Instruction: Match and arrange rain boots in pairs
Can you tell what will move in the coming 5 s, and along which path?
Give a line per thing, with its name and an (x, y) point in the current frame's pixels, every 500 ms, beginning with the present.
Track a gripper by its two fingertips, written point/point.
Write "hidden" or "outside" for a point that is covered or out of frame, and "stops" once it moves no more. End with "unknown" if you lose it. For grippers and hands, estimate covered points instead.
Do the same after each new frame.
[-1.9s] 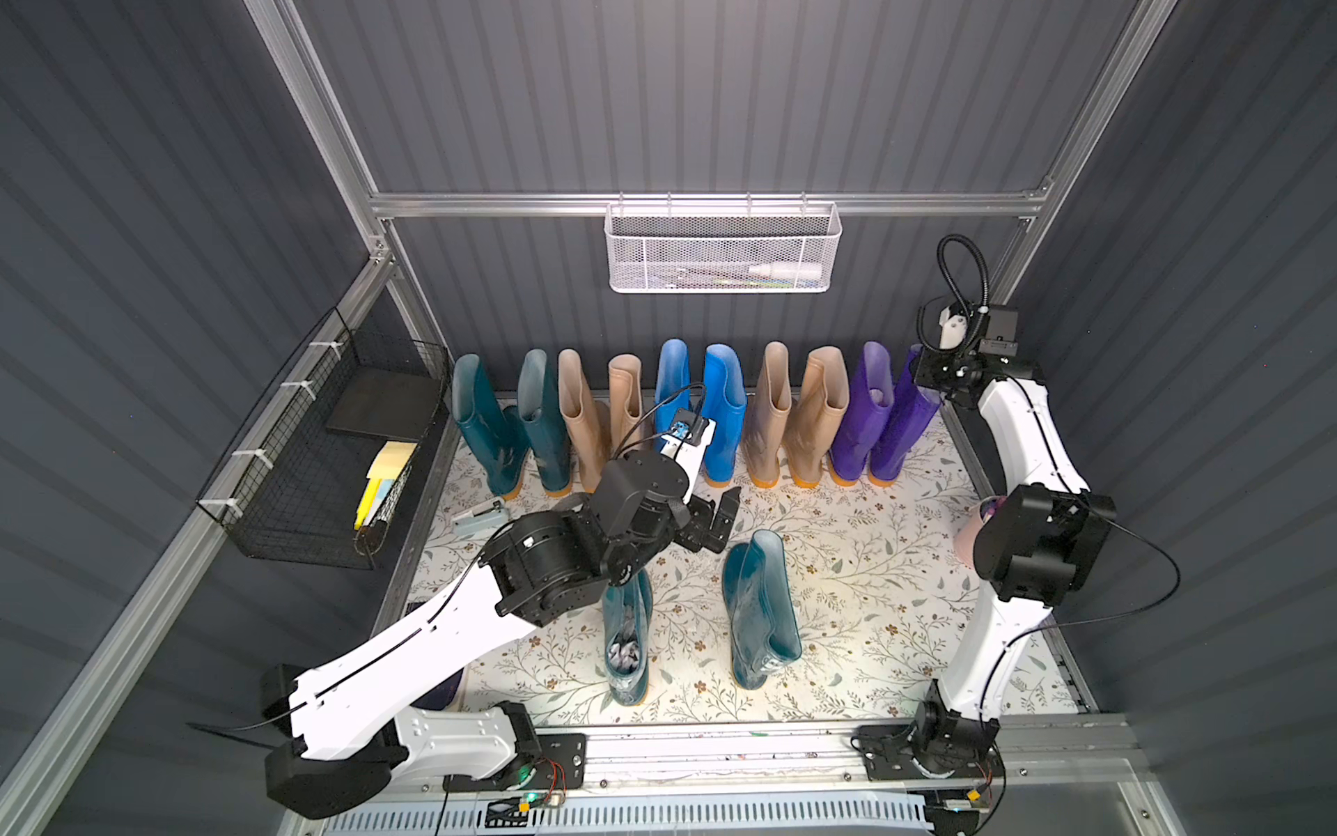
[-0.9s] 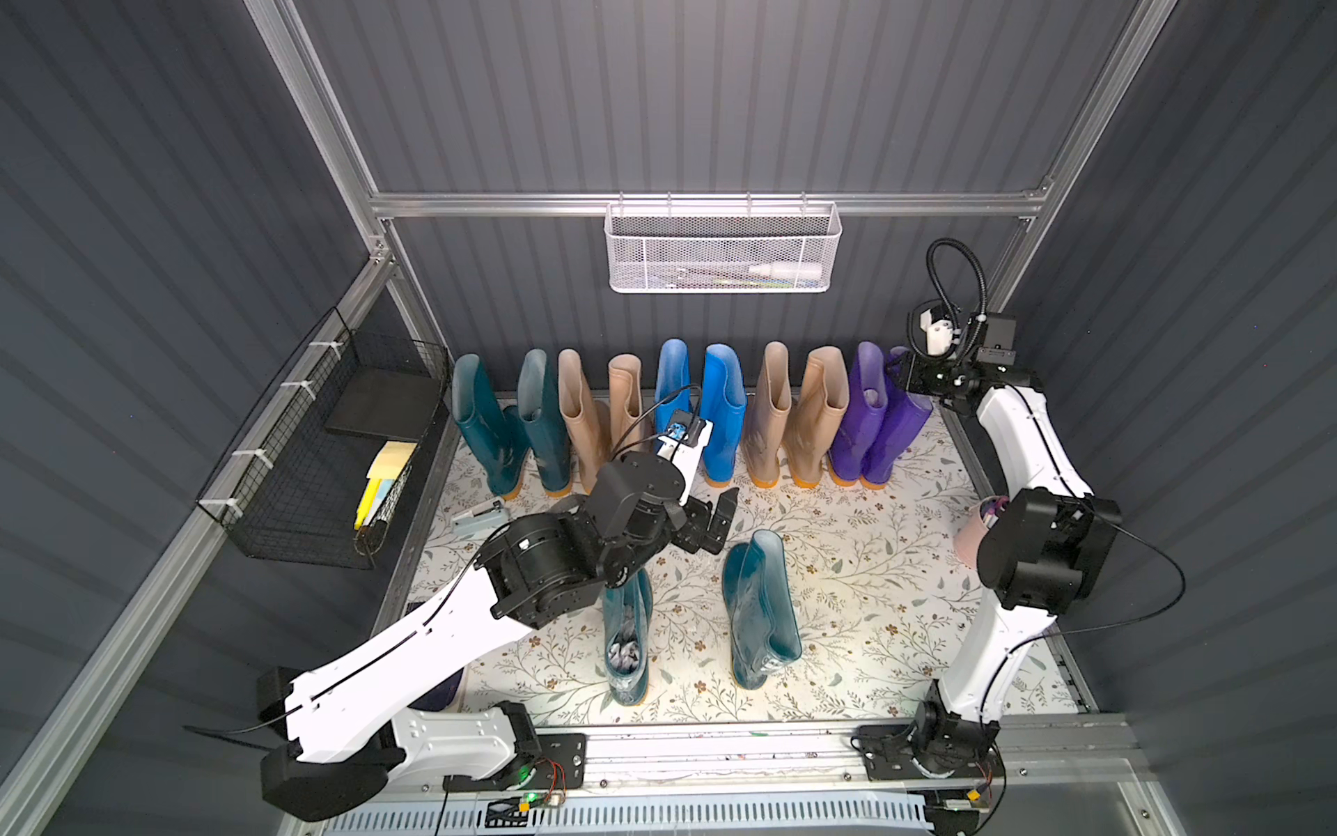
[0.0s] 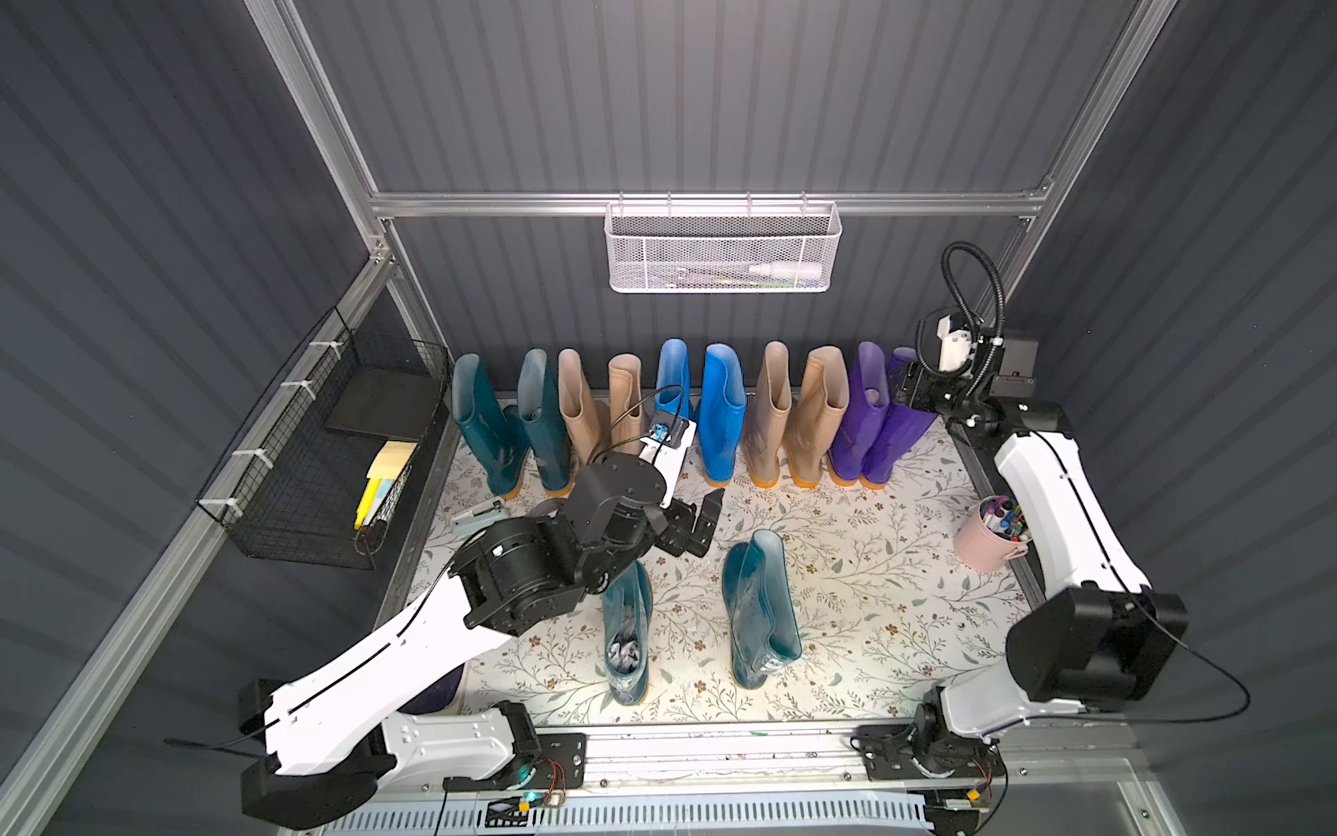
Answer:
teal rain boot with stuffing: (627, 631) (627, 631) (627, 631) (627, 631) (632, 631) (675, 599) (700, 553) (702, 540) stops
robot's left gripper: (653, 460)/(718, 491) (600, 496)/(668, 518) (578, 559)/(644, 573) (603, 594)/(655, 604) (648, 592)/(651, 593) (673, 563)/(675, 563) (705, 512)/(707, 513) (691, 506)/(692, 506) (691, 506)/(693, 507) (686, 494)/(718, 501) (693, 463)/(741, 476)
robot's right gripper: (888, 377)/(923, 383) (859, 432)/(903, 433) (825, 483)/(867, 479) (812, 502)/(854, 497) (812, 521)/(853, 515) (819, 521)/(860, 514) (822, 525)/(863, 518) (822, 534)/(863, 526) stops

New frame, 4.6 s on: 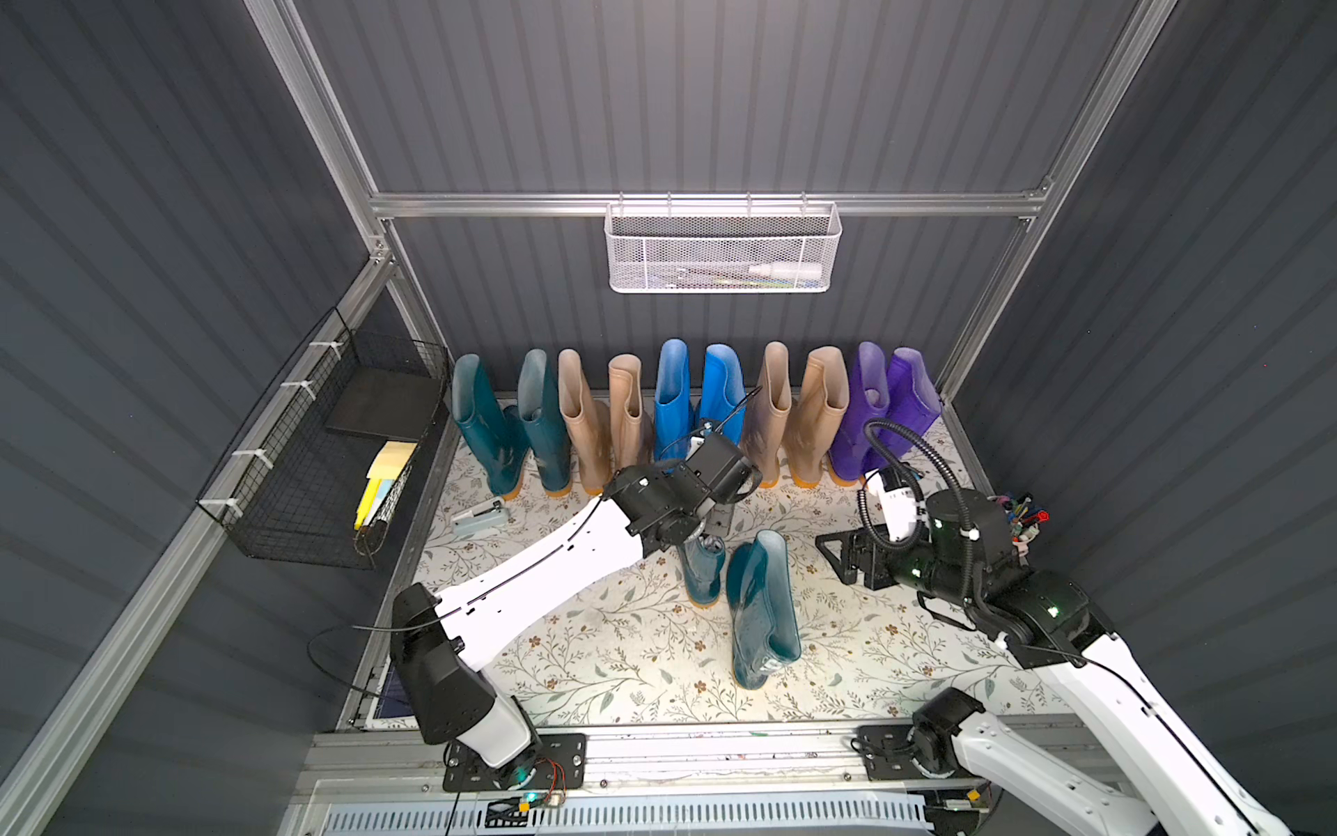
teal rain boot: (762, 608) (762, 608) (762, 608) (762, 608) (762, 608) (762, 608) (762, 608) (764, 607) (772, 603) (770, 587) (760, 563)
robot's left gripper: (687, 492)/(724, 501) (693, 453)/(742, 467) (655, 447)/(709, 467) (640, 478)/(692, 497) (637, 480)/(690, 498) (632, 482)/(685, 500) (626, 483)/(679, 501) stops
robot's right gripper: (819, 540)/(859, 532) (817, 533)/(857, 526) (793, 549)/(831, 534) (767, 572)/(807, 553) (749, 581)/(790, 561) (746, 581)/(786, 563) (746, 579)/(788, 560) (745, 579)/(779, 565) (772, 566)/(774, 565) (787, 549)/(788, 549) (775, 522)/(776, 522)

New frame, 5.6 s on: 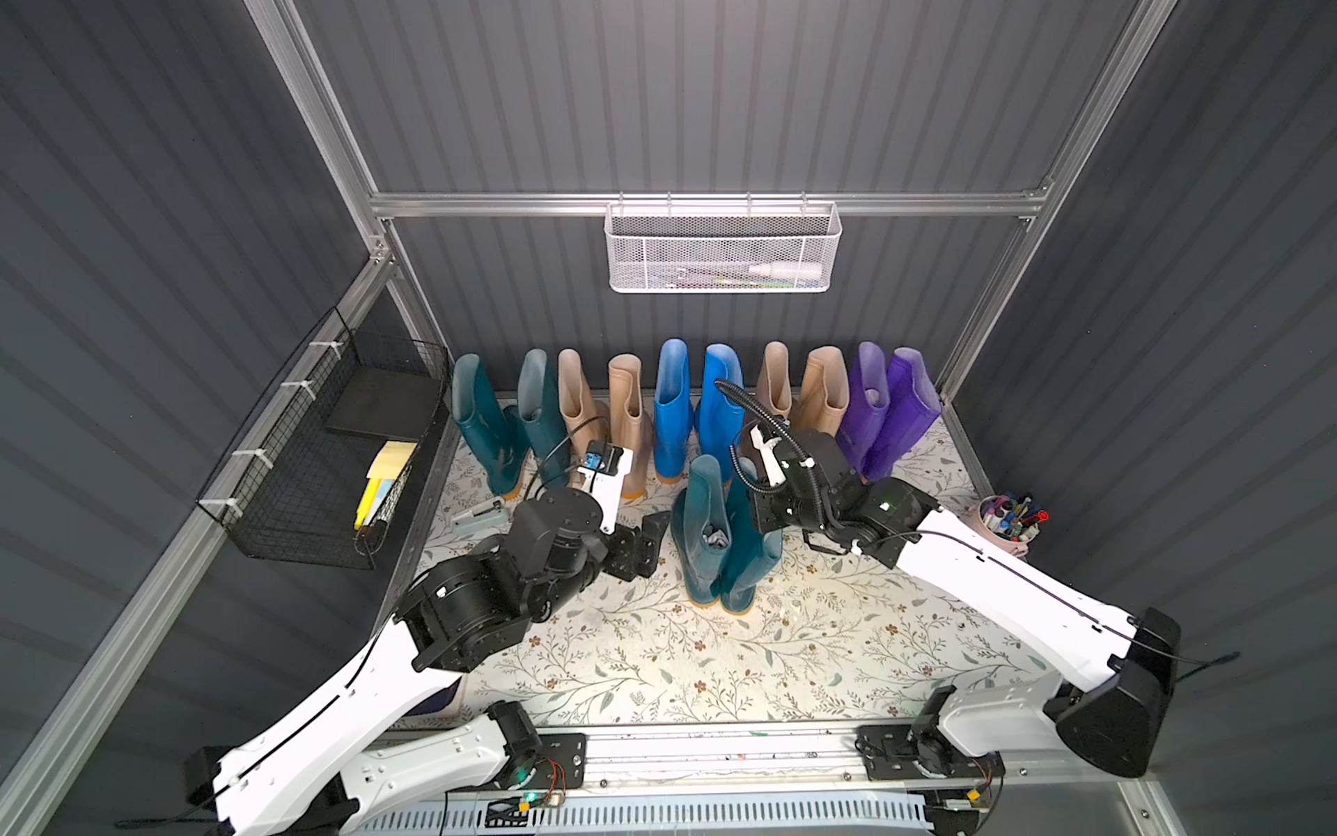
robot's left gripper: (615, 496)/(667, 515) (615, 496)/(668, 514) (615, 496)/(668, 514) (614, 496)/(667, 514) (616, 495)/(670, 513) (618, 486)/(679, 510) (620, 442)/(686, 471) (596, 374)/(668, 397) (527, 418)/(587, 422) (511, 503)/(568, 500) (516, 512)/(568, 513)
robot's right gripper: (750, 492)/(752, 492) (743, 490)/(745, 490) (746, 491)/(747, 490) (746, 487)/(747, 487) (744, 487)/(748, 485) (741, 476)/(761, 463) (768, 462)/(811, 440) (817, 461)/(869, 450) (888, 468)/(936, 480) (902, 493)/(952, 509) (909, 487)/(961, 503)

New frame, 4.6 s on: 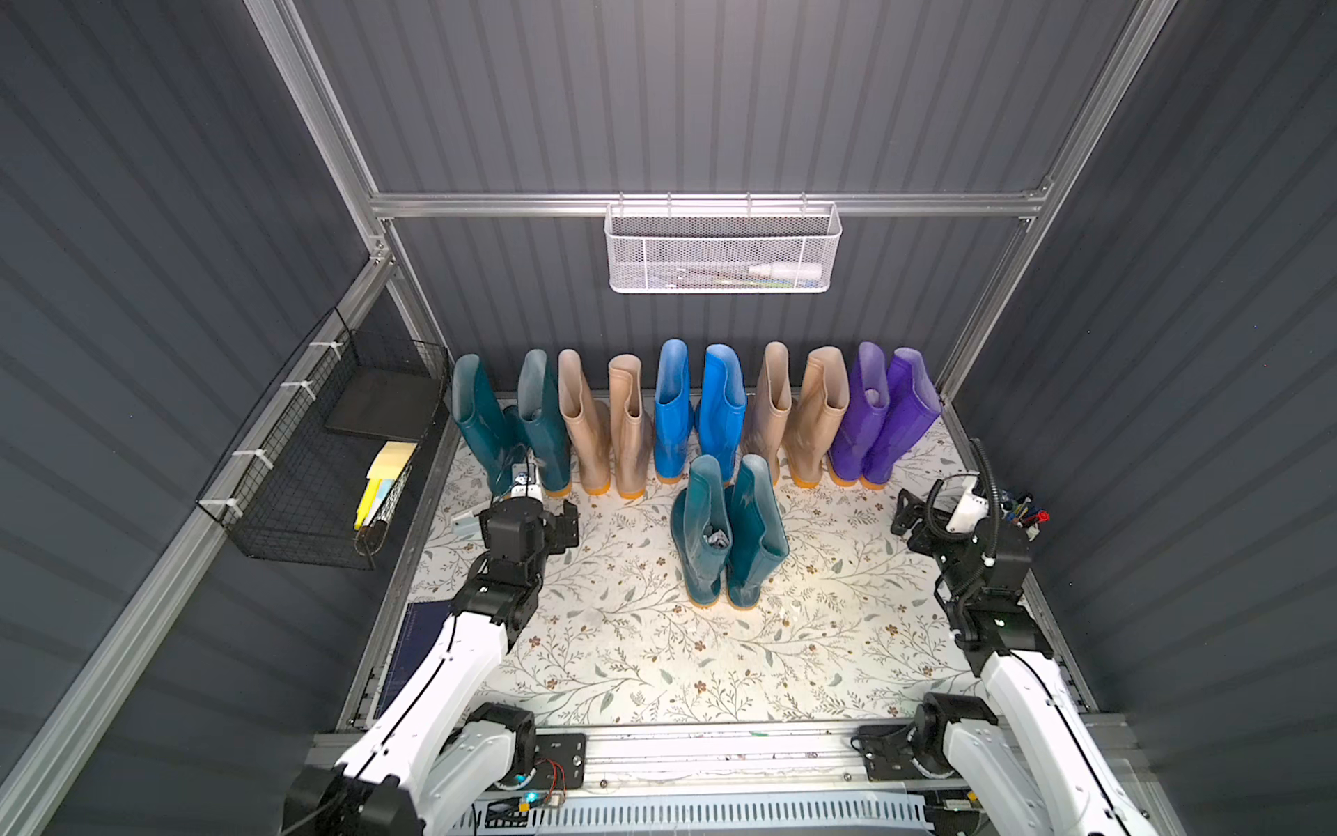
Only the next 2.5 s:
robot's right gripper: (906, 492)/(957, 508) (907, 487)/(958, 502) (887, 489)/(934, 500) (867, 500)/(911, 506) (849, 499)/(892, 497) (854, 496)/(899, 497)

